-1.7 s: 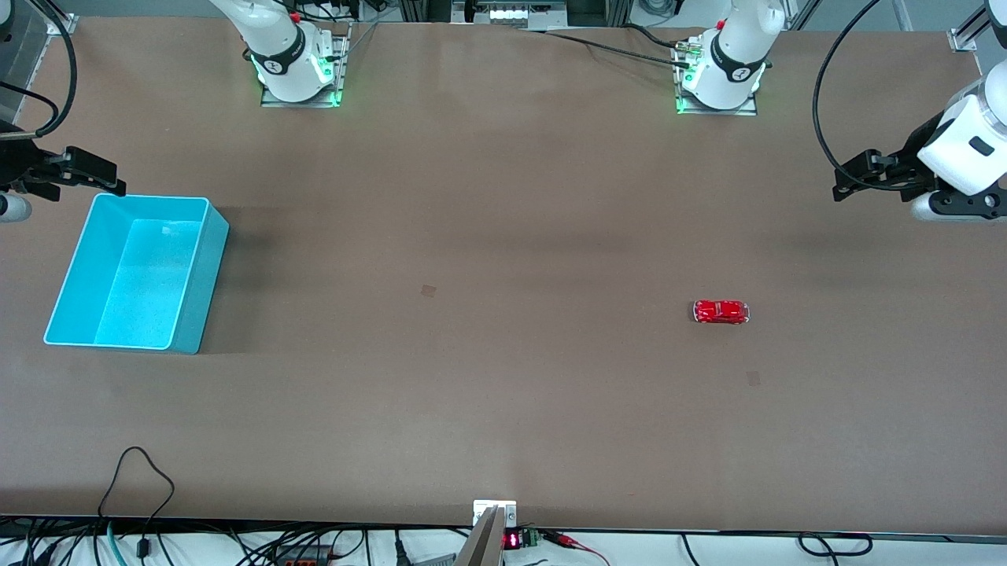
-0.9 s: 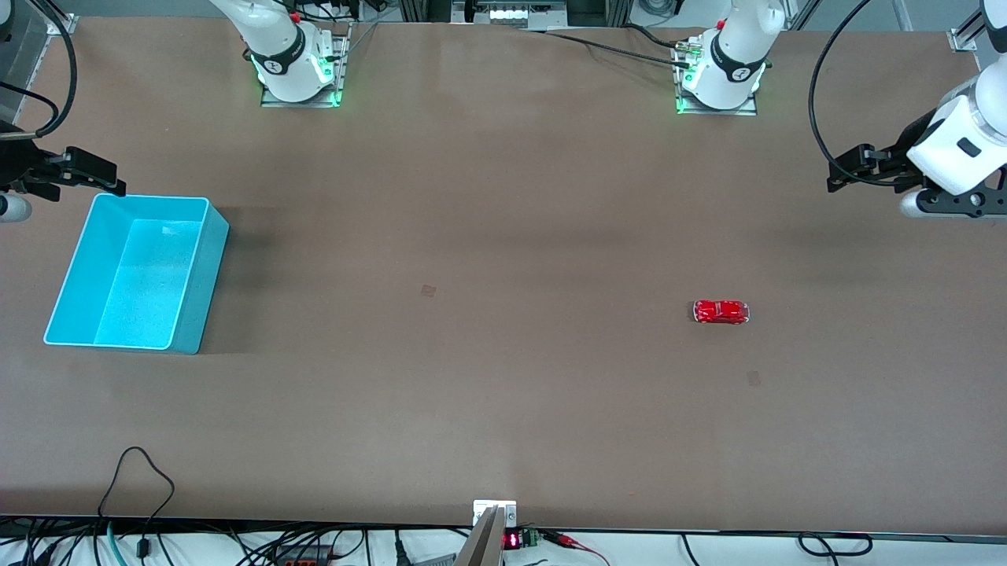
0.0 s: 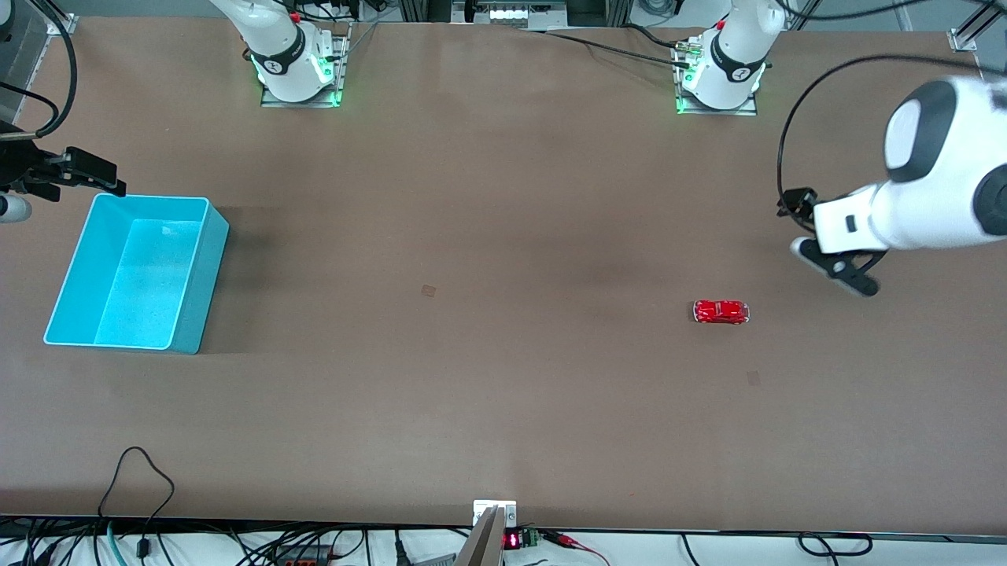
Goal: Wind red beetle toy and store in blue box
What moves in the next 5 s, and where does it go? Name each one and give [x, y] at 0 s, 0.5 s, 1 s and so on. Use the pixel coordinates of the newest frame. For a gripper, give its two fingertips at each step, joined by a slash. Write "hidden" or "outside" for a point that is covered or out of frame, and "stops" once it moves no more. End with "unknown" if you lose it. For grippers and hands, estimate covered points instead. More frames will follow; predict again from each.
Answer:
red beetle toy car: [721, 311] [721, 311] [721, 311] [721, 311] [721, 311] [741, 311] [776, 310] [763, 308] [710, 305] [520, 292] [378, 281]
robot's left gripper: [782, 212]/[825, 240] [757, 256]/[777, 298] [732, 283]/[739, 324] [724, 292]/[727, 325] [723, 301]/[725, 318] [736, 301]/[738, 319] [791, 300]/[793, 318] [796, 299]/[798, 318] [814, 284]/[817, 326] [818, 278]/[823, 322] [822, 260]/[830, 307]
robot's right gripper: [60, 195]/[121, 191] [60, 195]/[121, 191] [60, 195]/[120, 191] [60, 199]/[119, 195] [58, 199]/[118, 196] [58, 202]/[118, 198] [68, 210]/[128, 205] [97, 218]/[156, 213] [103, 221]/[162, 215] [86, 219]/[145, 216] [68, 219]/[125, 217]

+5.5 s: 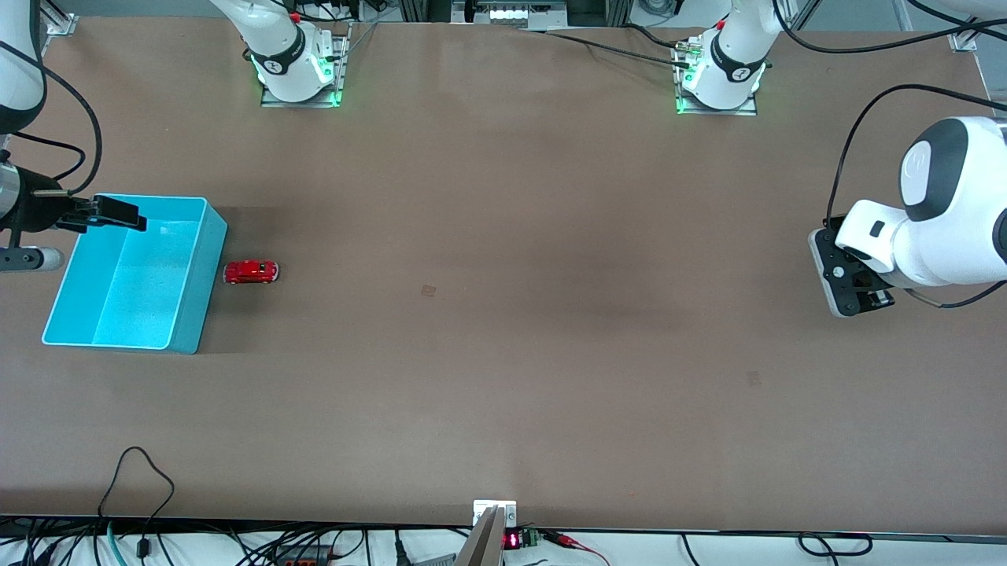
red beetle toy car: [250, 272] [250, 272] [250, 272] [250, 272] [250, 272] [250, 272] [250, 272] [251, 271] [247, 277] [204, 283] [152, 285]
robot's left gripper: [821, 241]/[838, 291] [832, 228]/[867, 275] [824, 226]/[879, 254] [838, 221]/[904, 235] [821, 229]/[883, 226] [816, 209]/[875, 206] [821, 209]/[880, 204] [828, 203]/[888, 199] [831, 213]/[891, 208] stops
robot's right gripper: [87, 226]/[141, 224] [105, 223]/[156, 215] [157, 240]/[198, 213] [205, 270]/[225, 230] [233, 279]/[248, 241] [246, 283]/[259, 245] [244, 284]/[256, 247] [246, 280]/[255, 253] [245, 284]/[251, 266] [206, 291]/[224, 277] [130, 281]/[154, 275]

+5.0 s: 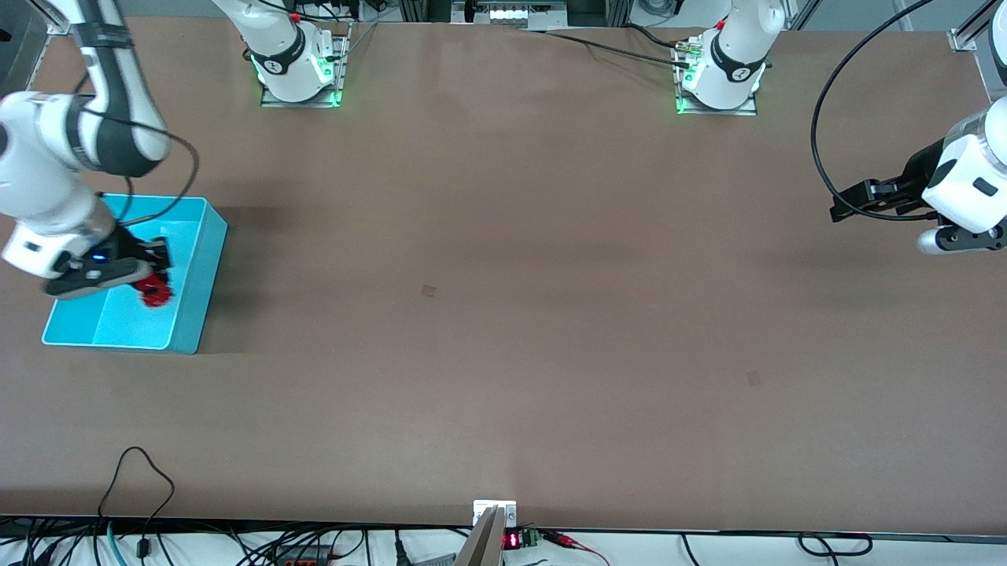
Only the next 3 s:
red beetle toy car: [151, 286] [160, 275] [168, 264] stops
robot's left gripper: [835, 215]/[894, 209] [842, 214]/[900, 207] [855, 207]/[913, 201] [855, 204]/[914, 200] [856, 203]/[914, 199] [843, 197]/[901, 197] [840, 199]/[899, 199]
robot's right gripper: [138, 284]/[163, 278] [126, 261]/[148, 264] [158, 264]/[176, 267] [164, 264]/[184, 268] [137, 267]/[177, 274] [80, 249]/[129, 256] [34, 214]/[95, 219]

